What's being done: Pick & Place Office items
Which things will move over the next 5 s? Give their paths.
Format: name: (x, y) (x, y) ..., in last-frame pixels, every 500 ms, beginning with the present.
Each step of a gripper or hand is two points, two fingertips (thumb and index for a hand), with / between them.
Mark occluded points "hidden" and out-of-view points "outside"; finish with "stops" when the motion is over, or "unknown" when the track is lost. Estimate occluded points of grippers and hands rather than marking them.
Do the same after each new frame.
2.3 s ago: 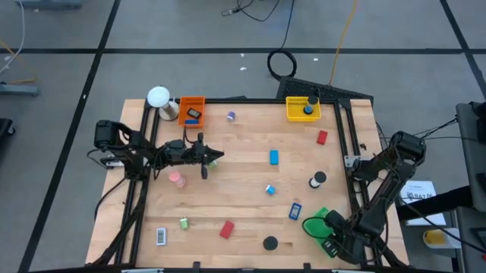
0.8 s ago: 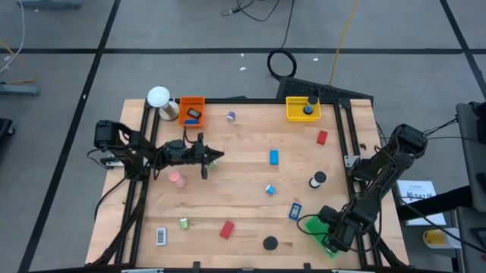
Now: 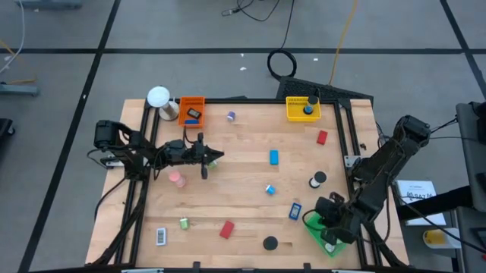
robot's left gripper: (224, 154)/(225, 154) (232, 153)/(232, 154) (237, 155)/(237, 156) (236, 156)/(236, 157) (233, 161)/(233, 162) (218, 159)/(218, 160) (210, 157)/(211, 159) (198, 152)/(199, 156) (186, 155)/(190, 164) (188, 175)/(188, 190) (177, 180)/(177, 195)
robot's right gripper: (318, 223)/(318, 223) (286, 193)/(286, 193) (262, 157)/(262, 157) (268, 128)/(268, 128) stops

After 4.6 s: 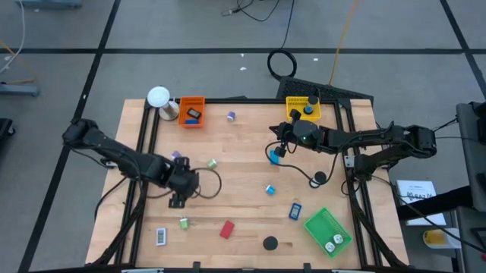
pink bottle: hidden hidden hidden hidden (224, 149) (238, 149) (248, 149) stops
robot's left gripper: (190, 178)/(188, 194) (175, 176)/(176, 192) (171, 168)/(174, 182) (173, 171)/(175, 180) (206, 152)/(207, 162) (234, 143)/(233, 152) (244, 145)/(243, 154) (241, 138)/(239, 150) (231, 137)/(231, 141) (217, 140)/(217, 141) (213, 139)/(214, 140)

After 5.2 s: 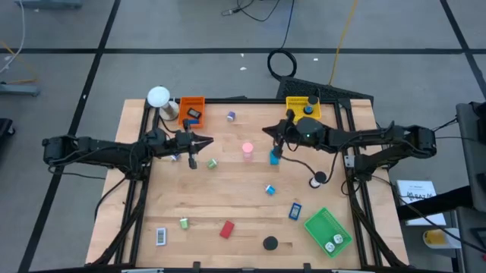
pink bottle: (248, 150) (248, 150) (248, 150) (248, 150) (248, 150) (248, 150) (270, 122) hidden hidden hidden hidden
robot's right gripper: (262, 128)/(263, 128) (264, 131)/(264, 130) (250, 146)/(254, 137) (246, 153)/(250, 140) (243, 154)/(248, 140) (243, 152)/(246, 143) (257, 128)/(262, 120) (292, 92)/(300, 87) (291, 96)/(299, 93) stops

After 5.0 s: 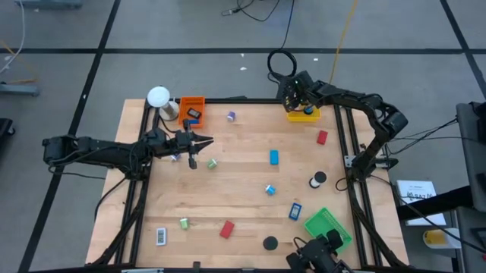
red rectangular eraser: (322, 137) (322, 137) (322, 137) (322, 137) hidden hidden hidden hidden hidden (295, 133) (282, 139)
robot's right gripper: (291, 99)/(299, 95) (292, 97)/(302, 92) (297, 89)/(304, 85) (299, 118)/(300, 118) (293, 134)/(294, 133) (314, 134)/(316, 133) (318, 135)/(327, 133) (315, 137)/(326, 137) (320, 137)/(327, 136) (297, 136)/(303, 135) (263, 145)/(267, 140)

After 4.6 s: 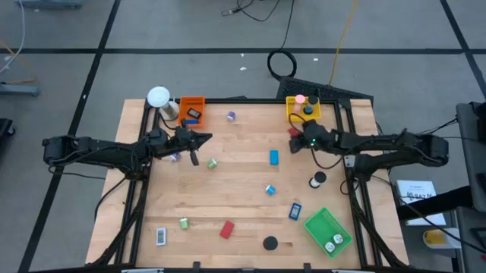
red rectangular eraser: (295, 133) (278, 141) (262, 149) (246, 157) (246, 157) (246, 157) (246, 157) (246, 157) (246, 157) (236, 151) (230, 148)
robot's left gripper: (212, 135)/(213, 135) (213, 135)/(213, 135) (212, 134)/(212, 135) (212, 134)/(212, 135) (213, 138)/(213, 139) (228, 146)/(228, 146) (241, 155)/(241, 156) (249, 151)/(249, 162) (246, 151)/(246, 161) (230, 146)/(232, 152) (228, 146)/(231, 154)
robot's right gripper: (290, 136)/(295, 134) (256, 147)/(261, 142) (247, 156)/(250, 149) (245, 160)/(247, 152) (249, 154)/(251, 147) (270, 143)/(270, 142) (277, 141)/(277, 141) stops

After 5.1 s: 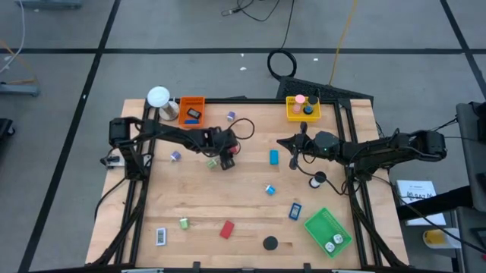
red rectangular eraser: (230, 149) (230, 149) (216, 129) (207, 125) (198, 121) (192, 118) (194, 119) (195, 121) (193, 121) stops
hand on the left: outside outside outside outside outside outside (156, 271)/(156, 262) (159, 271)/(160, 264) (160, 270)/(161, 262) (158, 266)/(158, 256) (163, 265)/(165, 254)
robot's left gripper: (229, 145)/(232, 153) (228, 145)/(231, 153) (213, 126)/(216, 132) (192, 109)/(194, 116) (191, 111)/(192, 117) (191, 117)/(192, 123) (192, 114)/(193, 123) (195, 115)/(196, 120) (189, 116)/(189, 116) (192, 104)/(192, 105) (201, 105)/(201, 105)

